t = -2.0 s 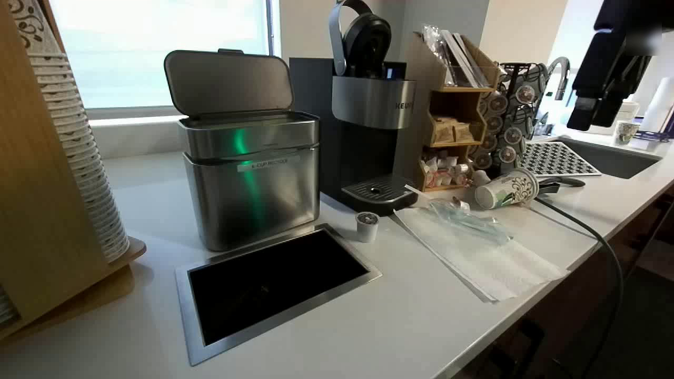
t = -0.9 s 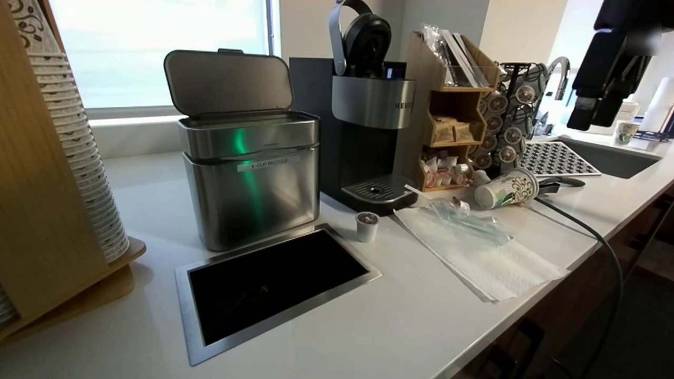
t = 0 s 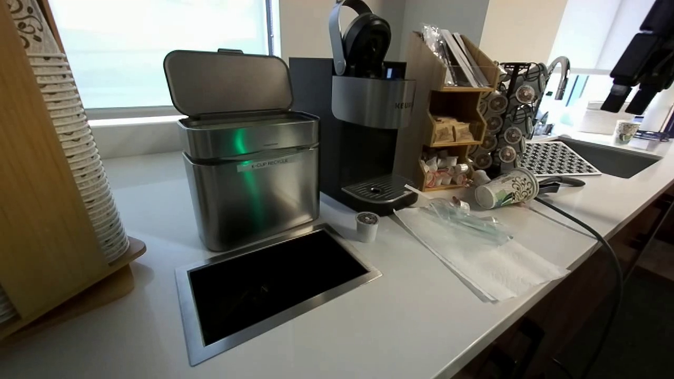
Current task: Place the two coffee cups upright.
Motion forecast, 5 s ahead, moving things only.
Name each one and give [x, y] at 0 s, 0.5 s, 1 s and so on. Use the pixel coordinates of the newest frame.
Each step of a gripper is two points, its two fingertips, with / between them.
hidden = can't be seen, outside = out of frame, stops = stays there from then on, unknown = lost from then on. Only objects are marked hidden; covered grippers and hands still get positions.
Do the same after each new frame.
patterned paper coffee cup: [508, 189] [508, 189] [508, 189] [508, 189] [508, 189] [505, 190] [501, 187] [506, 174] [512, 162] [516, 160] [519, 170]
gripper: [632, 114]/[611, 113] [619, 134]/[603, 117] [603, 132]/[586, 118] [555, 153]/[542, 141] [524, 171]/[511, 162] [529, 185]/[515, 177] [505, 185]/[499, 179] [504, 171]/[503, 170] [520, 152]/[519, 153] [520, 162]/[520, 163] [521, 172]/[520, 173]

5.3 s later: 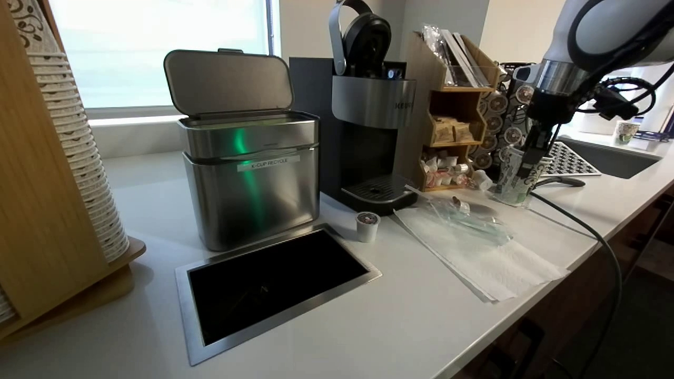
patterned paper coffee cup: [520, 176] [512, 184] [503, 192] stops
gripper: [522, 175]/[522, 176] [507, 188]/[508, 190] [503, 192]/[503, 193] [503, 191]/[503, 193] [505, 189]/[505, 191] [506, 189]/[505, 193] [506, 192]/[505, 197] [504, 191]/[504, 192] [503, 188]/[502, 191] [502, 183]/[501, 184] [505, 173]/[501, 184]

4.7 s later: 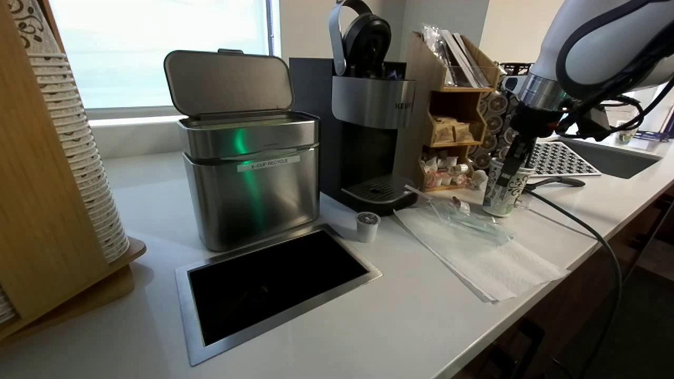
patterned paper coffee cup: [506, 188] [505, 190] [504, 191] [502, 190] [502, 189] [501, 188] [501, 187] [500, 185] [503, 179] [493, 183] [491, 188]
gripper: [503, 179]/[501, 184] [506, 166]/[501, 181] [500, 180]/[499, 185] [500, 182]/[500, 183] [501, 179]/[500, 186] [504, 169]/[501, 187] [502, 173]/[500, 186] [501, 179]/[501, 181] [503, 175]/[503, 176] [494, 176]/[493, 177] [493, 179]/[492, 181]

